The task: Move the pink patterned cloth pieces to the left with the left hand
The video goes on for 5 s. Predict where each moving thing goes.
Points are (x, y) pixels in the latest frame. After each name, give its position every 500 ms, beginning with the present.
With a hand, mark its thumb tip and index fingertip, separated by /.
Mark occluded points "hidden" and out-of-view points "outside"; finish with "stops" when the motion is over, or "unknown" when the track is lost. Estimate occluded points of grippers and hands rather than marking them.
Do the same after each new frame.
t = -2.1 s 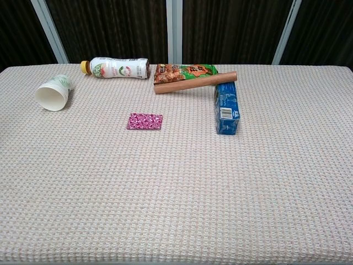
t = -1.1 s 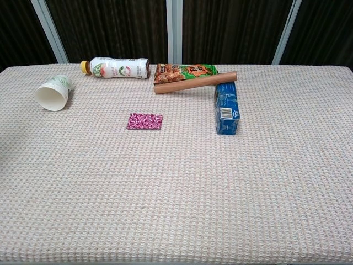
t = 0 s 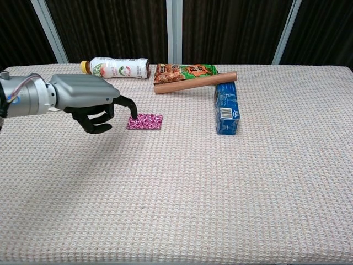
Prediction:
pink patterned cloth piece: (145, 121) (145, 122) (143, 121) (135, 119) (134, 119) (134, 119) (116, 121) (100, 123) (94, 124) stops
pink patterned cloth piece: (145, 122) (145, 122) (144, 122) (143, 121) (143, 121) (143, 121) (142, 121) (142, 121) (142, 121) (141, 124) (136, 135)
left robot hand: (110, 126)/(135, 118) (119, 127)/(140, 119) (115, 127)/(134, 121) (95, 124)/(115, 118) (113, 122)/(132, 116) (126, 126)/(143, 119) (107, 128)/(125, 121) (90, 126)/(109, 121) (102, 122)/(120, 116) (123, 129)/(140, 123) (117, 141)/(135, 135)

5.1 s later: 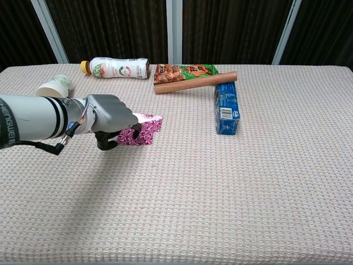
pink patterned cloth piece: (145, 123) (145, 123) (145, 123) (145, 123) (145, 123) (145, 123) (135, 113) (110, 110) (93, 118) (93, 121) (94, 123)
left robot hand: (116, 144)/(135, 138) (122, 137)/(140, 128) (134, 123)/(150, 107) (137, 132)/(151, 111) (136, 132)/(149, 112) (137, 132)/(148, 113) (127, 121)/(137, 103) (101, 118)/(111, 101) (84, 125)/(94, 108) (84, 129)/(95, 111) (85, 131)/(96, 113)

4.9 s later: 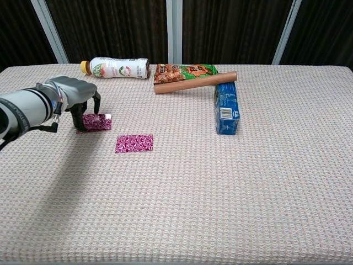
pink patterned cloth piece: (135, 144) (135, 144) (135, 144) (135, 144) (135, 144) (135, 144) (135, 145) (132, 142) (117, 124) (96, 115) (90, 120)
left robot hand: (85, 130)/(96, 113) (84, 132)/(94, 114) (88, 132)/(99, 111) (107, 143)/(123, 121) (118, 153)/(133, 131) (124, 155)/(138, 133) (129, 158)/(143, 135) (126, 153)/(139, 133) (111, 133)/(124, 114) (91, 124)/(101, 106) (85, 128)/(94, 111)

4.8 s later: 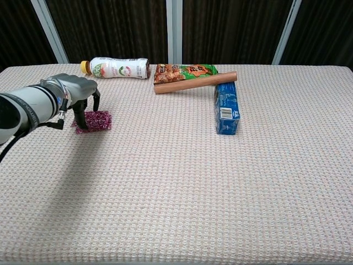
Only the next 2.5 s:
left robot hand: (86, 128)/(95, 110) (85, 129)/(94, 111) (88, 131)/(97, 113) (90, 132)/(97, 114) (90, 115)/(100, 92) (25, 84)/(40, 52)

